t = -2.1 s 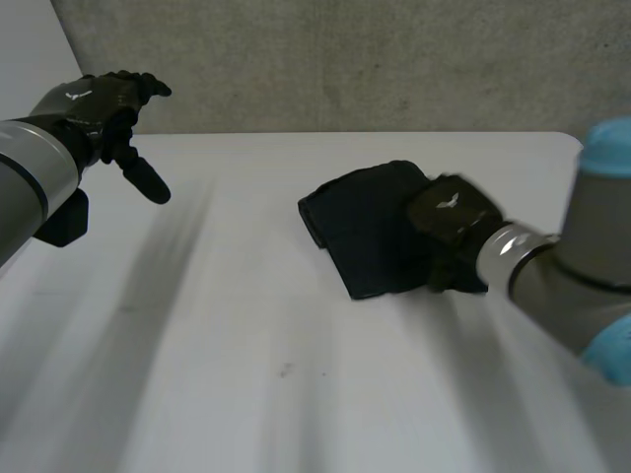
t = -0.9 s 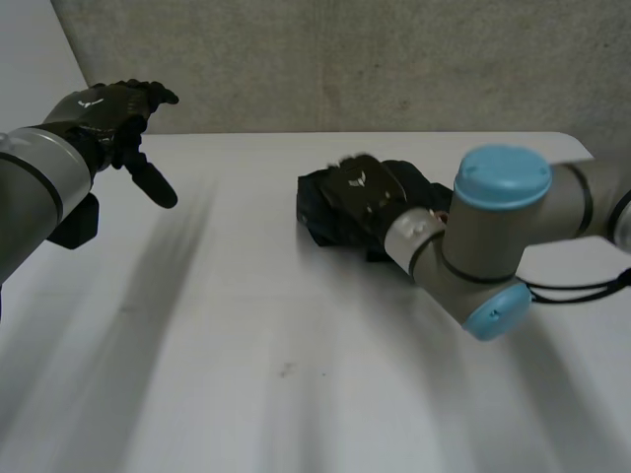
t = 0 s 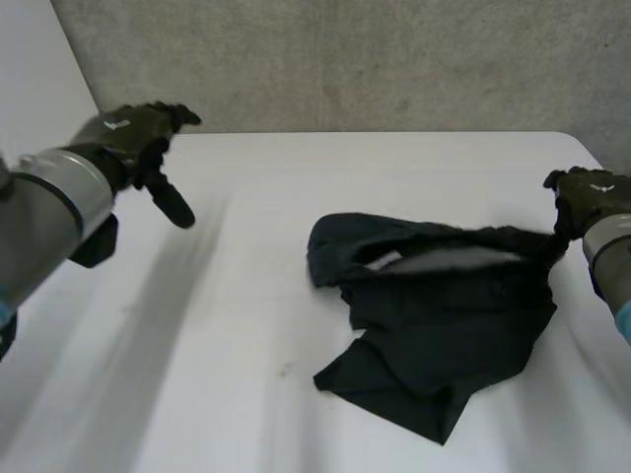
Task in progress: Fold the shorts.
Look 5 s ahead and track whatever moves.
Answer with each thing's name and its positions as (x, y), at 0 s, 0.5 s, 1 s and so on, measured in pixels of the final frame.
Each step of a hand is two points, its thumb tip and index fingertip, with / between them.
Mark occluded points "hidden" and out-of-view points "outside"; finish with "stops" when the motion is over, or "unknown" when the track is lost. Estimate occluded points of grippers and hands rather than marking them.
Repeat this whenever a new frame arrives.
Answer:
dark shorts: (436, 313) (436, 325) (449, 300) (449, 298) (437, 293) (379, 272) (367, 271) (365, 272) (365, 273) (353, 250) (334, 210)
left robot hand: (188, 223)/(199, 121) (238, 283)/(251, 189) (260, 309)/(279, 213) (341, 372)/(374, 277) (340, 361)/(373, 308) (246, 264)/(256, 246) (229, 273)/(260, 204) (258, 366)/(286, 296) (265, 386)/(285, 341) outside outside
right robot hand: (555, 252)/(547, 185) (373, 310)/(338, 271) (425, 153)/(409, 109) (513, 215)/(490, 135) (561, 308)/(521, 234) (529, 324)/(490, 244) (465, 341)/(436, 276) (480, 342)/(454, 290) (492, 335)/(466, 296) outside outside

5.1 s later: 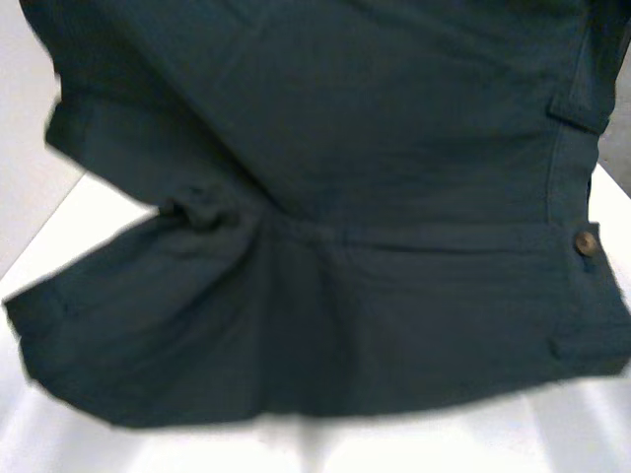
dark shorts: (330, 202) (352, 294) (354, 300) (357, 305) (357, 304) (357, 304) (372, 299) (371, 301) (369, 295) (367, 286) (367, 286)
left robot hand: outside (154, 142)/(170, 102) (206, 260)/(232, 203) (258, 377)/(294, 304) (242, 321)/(267, 272) (225, 264)/(240, 240) (248, 379)/(281, 301) (256, 437)/(284, 381) (240, 402)/(261, 355) (223, 347)/(241, 297) (222, 347)/(239, 301)
right robot hand: outside (495, 181)/(475, 133) (491, 278)/(458, 214) (486, 375)/(442, 296) (505, 369)/(457, 290) (525, 362)/(473, 284) (515, 338)/(496, 310) (509, 339)/(486, 306) (509, 349)/(477, 302) (513, 361)/(475, 307) (498, 357)/(477, 328)

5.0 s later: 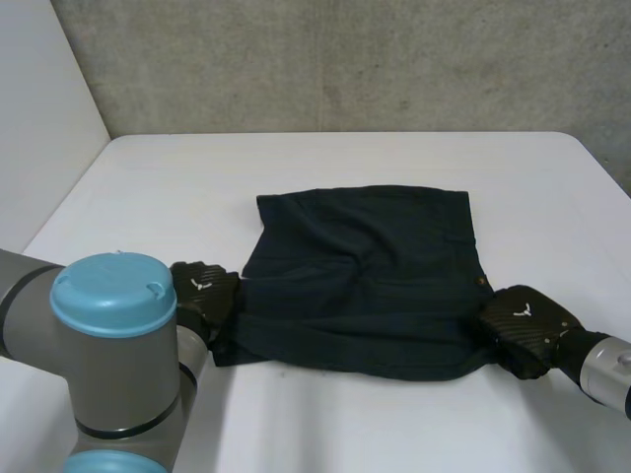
dark shorts: (367, 286) (364, 292) (360, 299) (335, 239) (313, 196) (323, 291) (317, 332) (317, 332) (314, 330) (316, 316) (323, 288)
left robot hand: (222, 347)/(239, 301) (224, 301)/(239, 265) (226, 255)/(240, 229) (201, 202)/(213, 172) (173, 198)/(187, 159) (158, 397)/(195, 340) (204, 280)/(233, 209) (229, 267)/(254, 228) (222, 281)/(240, 249) (210, 280)/(227, 244) (222, 246)/(237, 215)
right robot hand: (498, 357)/(477, 328) (488, 319)/(467, 292) (478, 281)/(457, 256) (462, 227)/(443, 198) (454, 211)/(430, 176) (478, 368)/(426, 317) (492, 408)/(440, 357) (492, 405)/(441, 353) (495, 399)/(446, 346) (490, 372)/(445, 323) (480, 309)/(446, 268)

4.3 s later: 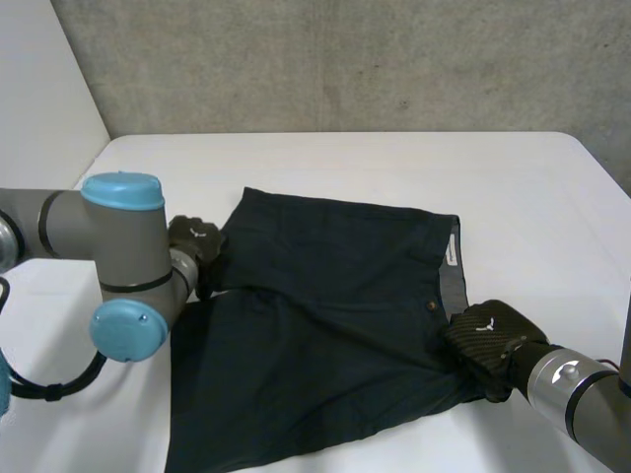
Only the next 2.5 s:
dark shorts: (313, 327) (320, 299) (328, 271) (335, 243) stops
left robot hand: (205, 294)/(223, 256) (217, 260)/(233, 227) (229, 226)/(243, 197) (241, 192)/(253, 168) (237, 203)/(258, 156) (235, 212)/(261, 147)
right robot hand: (494, 397)/(445, 345) (484, 334)/(445, 290) (474, 272)/(446, 235) (463, 209)/(447, 179) (454, 260)/(437, 214) (447, 301)/(429, 241)

